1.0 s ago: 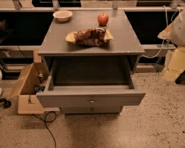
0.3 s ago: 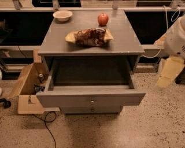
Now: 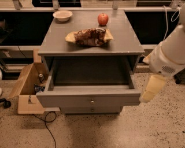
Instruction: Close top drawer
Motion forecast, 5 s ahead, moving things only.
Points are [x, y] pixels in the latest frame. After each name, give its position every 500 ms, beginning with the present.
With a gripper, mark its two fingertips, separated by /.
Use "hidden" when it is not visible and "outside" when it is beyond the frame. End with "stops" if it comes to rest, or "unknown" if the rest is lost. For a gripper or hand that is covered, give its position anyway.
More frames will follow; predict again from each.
gray wooden drawer: [91, 82] [91, 82] [91, 82] [91, 82] [91, 82] [91, 82] [91, 82] [91, 81] [91, 79] [91, 78] [91, 77]
robot gripper with yellow fingers: [143, 61]/[143, 101] [137, 71]/[138, 110] [135, 77]/[138, 117] [133, 88]/[138, 121] [131, 99]/[138, 124] [127, 108]/[129, 116] [121, 107]/[122, 109] [116, 102]/[117, 104] [112, 96]/[113, 98] [113, 93]/[114, 95] [115, 90]/[115, 91]

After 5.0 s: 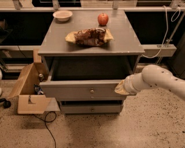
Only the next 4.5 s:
gray wooden drawer: [91, 77] [91, 75] [91, 74] [91, 72] [90, 71] stops
robot gripper with yellow fingers: [115, 90]/[115, 91] [116, 85]/[116, 87] [116, 83]/[116, 84] [115, 81]/[115, 82] [114, 79]/[115, 81] [115, 78]/[115, 79] [116, 77]/[116, 79] [117, 77]/[117, 78] [120, 77]/[121, 78] [125, 79]/[125, 81]

